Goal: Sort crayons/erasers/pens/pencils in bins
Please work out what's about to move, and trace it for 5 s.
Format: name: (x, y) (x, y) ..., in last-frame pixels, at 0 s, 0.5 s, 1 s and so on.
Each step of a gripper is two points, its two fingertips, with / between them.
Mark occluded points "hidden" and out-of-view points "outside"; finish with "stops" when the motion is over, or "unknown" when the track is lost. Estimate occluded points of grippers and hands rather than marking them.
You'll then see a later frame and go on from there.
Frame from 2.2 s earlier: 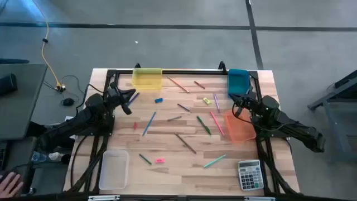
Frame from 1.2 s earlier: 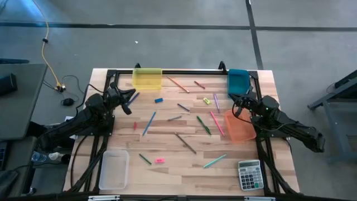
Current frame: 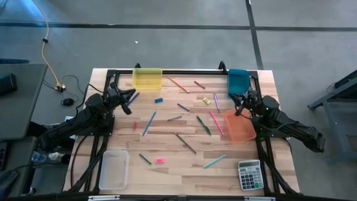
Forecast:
pink pencil: (217, 123) (217, 123) (217, 123) (217, 123) (217, 123) (217, 123) (217, 123) (217, 124) (217, 124) (216, 124) (220, 99)
robot's right gripper: (228, 93)/(228, 93) (234, 90)/(234, 90) (225, 86)/(225, 86) (215, 92)/(215, 92) (211, 113)/(211, 113) (213, 117)/(213, 117) (211, 115)/(214, 114) (212, 115)/(214, 114) (212, 115)/(213, 115) (209, 113)/(210, 113) (211, 93)/(211, 93)

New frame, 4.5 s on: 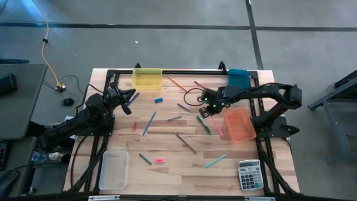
pink pencil: (216, 124) (220, 99) (226, 82) (235, 79) (241, 79) (239, 84) (236, 87) stops
robot's left gripper: (136, 90)/(136, 90) (136, 90)/(136, 90) (136, 90)/(136, 90) (136, 90)/(136, 90) (136, 90)/(136, 90) (136, 90)/(136, 90) (136, 90)/(136, 90) (136, 90)/(136, 90) (136, 90)/(136, 90) (139, 91)/(139, 91) (152, 97)/(152, 97)
robot's right gripper: (209, 113)/(210, 113) (211, 93)/(211, 93) (230, 66)/(231, 66) (238, 65)/(238, 65) (237, 72)/(237, 72) (235, 75)/(236, 75) (234, 77)/(237, 75) (217, 73)/(217, 73) (210, 87)/(210, 87) (207, 89)/(207, 89) (206, 92)/(206, 92)

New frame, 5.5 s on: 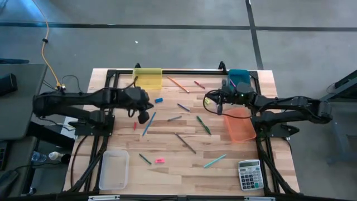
robot's left gripper: (153, 107)/(153, 107) (140, 121)/(140, 121) (134, 123)/(137, 125) (132, 123)/(137, 126) (133, 125)/(135, 126) (145, 114)/(146, 114) (153, 83)/(153, 83) (157, 76)/(157, 76) (152, 77)/(152, 77) (151, 78)/(152, 79) (151, 78)/(154, 80)
robot's right gripper: (205, 96)/(205, 96) (202, 108)/(202, 108) (202, 112)/(202, 112) stops

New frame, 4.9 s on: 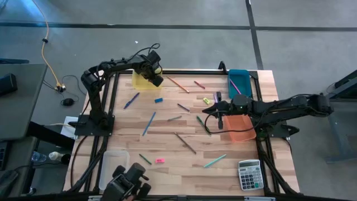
robot's left gripper: (151, 78)/(153, 80) (150, 73)/(154, 76) (146, 72)/(153, 78) (148, 72)/(152, 77) (151, 76)/(152, 78) (148, 74)/(152, 80) (152, 76)/(152, 76) (142, 91)/(142, 91) (134, 100)/(134, 100) (131, 98)/(134, 101) (130, 98)/(134, 101)

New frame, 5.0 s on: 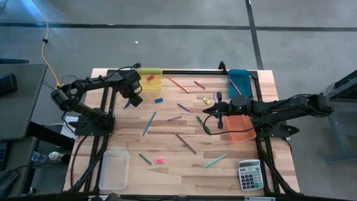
dark blue pen: (132, 100) (132, 101) (136, 103) (138, 106) (141, 112) (130, 132) (119, 152) (111, 168) (114, 166) (117, 164) (117, 163)
robot's left gripper: (130, 98)/(134, 101) (130, 100)/(133, 102) (134, 106)/(135, 107) (136, 108)/(136, 109) (141, 113)/(141, 113) (131, 134)/(132, 135) (113, 156)/(113, 157) (109, 174)/(109, 174) (114, 168)/(115, 168) stops

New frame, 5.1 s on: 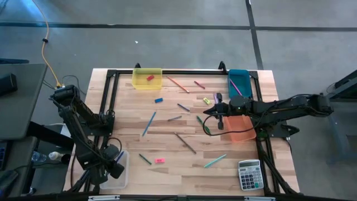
robot's left gripper: (113, 166)/(114, 167) (111, 167)/(113, 170) (138, 148)/(138, 148) (161, 132)/(161, 132) (156, 114)/(156, 114) (154, 102)/(154, 102) stops
robot's right gripper: (203, 112)/(203, 112) (203, 112)/(203, 112) (203, 112)/(203, 112) (204, 107)/(204, 107) (204, 99)/(204, 99) (196, 105)/(196, 105) (186, 109)/(188, 106) (186, 110)/(188, 106) (189, 109)/(190, 109) (193, 109)/(194, 109) (218, 115)/(219, 114)

